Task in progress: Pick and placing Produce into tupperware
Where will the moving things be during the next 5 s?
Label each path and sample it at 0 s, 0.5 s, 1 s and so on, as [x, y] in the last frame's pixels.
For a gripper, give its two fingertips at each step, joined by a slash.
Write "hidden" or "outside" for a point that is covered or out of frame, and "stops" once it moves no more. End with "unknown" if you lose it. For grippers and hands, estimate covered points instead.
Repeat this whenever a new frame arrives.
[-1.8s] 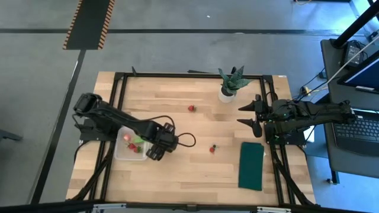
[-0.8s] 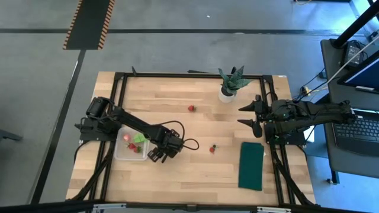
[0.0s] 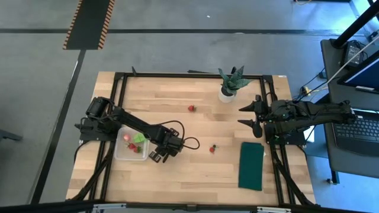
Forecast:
red strawberry: hidden hidden [172, 140] hidden hidden hidden hidden hidden [143, 145] stops
robot's left gripper: [169, 146]/[166, 151] [172, 147]/[169, 151] [175, 137]/[175, 143] [137, 133]/[140, 138] [135, 136]/[138, 140] [138, 138]/[141, 143] [137, 141]/[140, 147] [149, 136]/[153, 145] [177, 124]/[178, 134] [180, 111]/[182, 120] [181, 110]/[183, 120]

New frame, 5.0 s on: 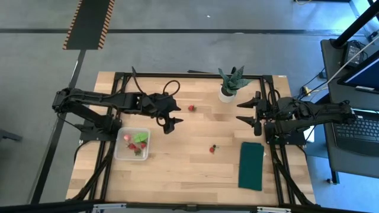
robot's left gripper: [181, 110]/[183, 120] [181, 113]/[182, 126] [188, 107]/[191, 119] [189, 103]/[193, 115] [188, 96]/[193, 108] [190, 103]/[192, 114] [189, 104]/[192, 114] [190, 102]/[194, 112] stops

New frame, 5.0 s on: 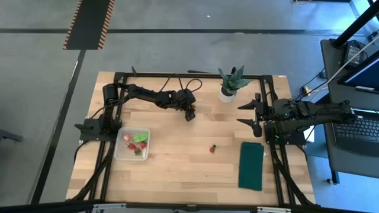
red strawberry: [192, 108] [192, 108] [192, 108] [192, 107] [172, 115] hidden hidden hidden [136, 149] stops
robot's left gripper: [191, 104]/[194, 110] [191, 105]/[194, 111] [191, 106]/[194, 110] [193, 106]/[195, 110] [178, 110]/[179, 114] [135, 127]/[138, 131] [134, 136]/[137, 141] [135, 137]/[138, 143] [139, 132]/[143, 139] [163, 118]/[165, 127] [166, 119]/[168, 128]
robot's right gripper: [237, 120]/[238, 109] [237, 120]/[238, 109] [237, 120]/[238, 109] [237, 120]/[238, 109] [237, 120]/[238, 109] [236, 118]/[237, 107] [236, 116]/[237, 106] [236, 116]/[237, 106] [236, 116]/[237, 106] [226, 134]/[225, 123] [214, 143]/[213, 132]

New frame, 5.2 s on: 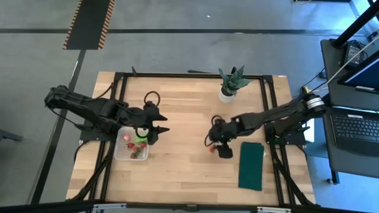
red strawberry: [212, 150] [212, 150] hidden hidden hidden [174, 136] [169, 142] [170, 145] stops
robot's right gripper: [214, 149]/[213, 139] [213, 155]/[211, 145] [212, 154]/[211, 147] [212, 153]/[211, 148] [192, 148]/[190, 143] [174, 135]/[173, 130] [167, 144]/[166, 139] [169, 149]/[168, 144] [169, 149]/[169, 144] [170, 151]/[169, 143] [181, 138]/[179, 128]

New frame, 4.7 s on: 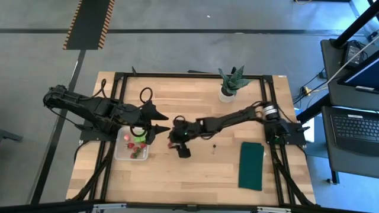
robot's left gripper: [169, 119]/[170, 128] [168, 127]/[168, 136] [164, 133]/[164, 142] [169, 141]/[170, 150] [170, 140]/[170, 148] [169, 142]/[170, 150] [170, 143]/[170, 148] [170, 144]/[170, 148] [149, 133]/[151, 138] [138, 133]/[141, 137] [138, 138]/[140, 142]
robot's right gripper: [170, 148]/[168, 139] [197, 134]/[196, 124] [221, 126]/[222, 117] [226, 121]/[227, 111] stops

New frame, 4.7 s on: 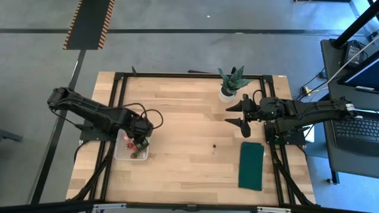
small dark blueberry: [214, 146] [214, 146] [214, 146] [214, 146] [214, 146] [214, 146] hidden hidden [179, 125] [173, 134] hidden
robot's left gripper: [138, 136]/[141, 141] [143, 137]/[144, 140] [173, 118]/[173, 122] [175, 118]/[176, 121] [172, 112]/[173, 113] stops
robot's right gripper: [225, 120]/[226, 110] [224, 119]/[225, 109] [222, 125]/[221, 114] [217, 141]/[217, 131] [215, 149]/[215, 140] [214, 151]/[214, 142] [214, 148]/[214, 144] [213, 148]/[213, 146] [185, 134]/[185, 131] [171, 136]/[171, 133] [173, 143]/[173, 141]

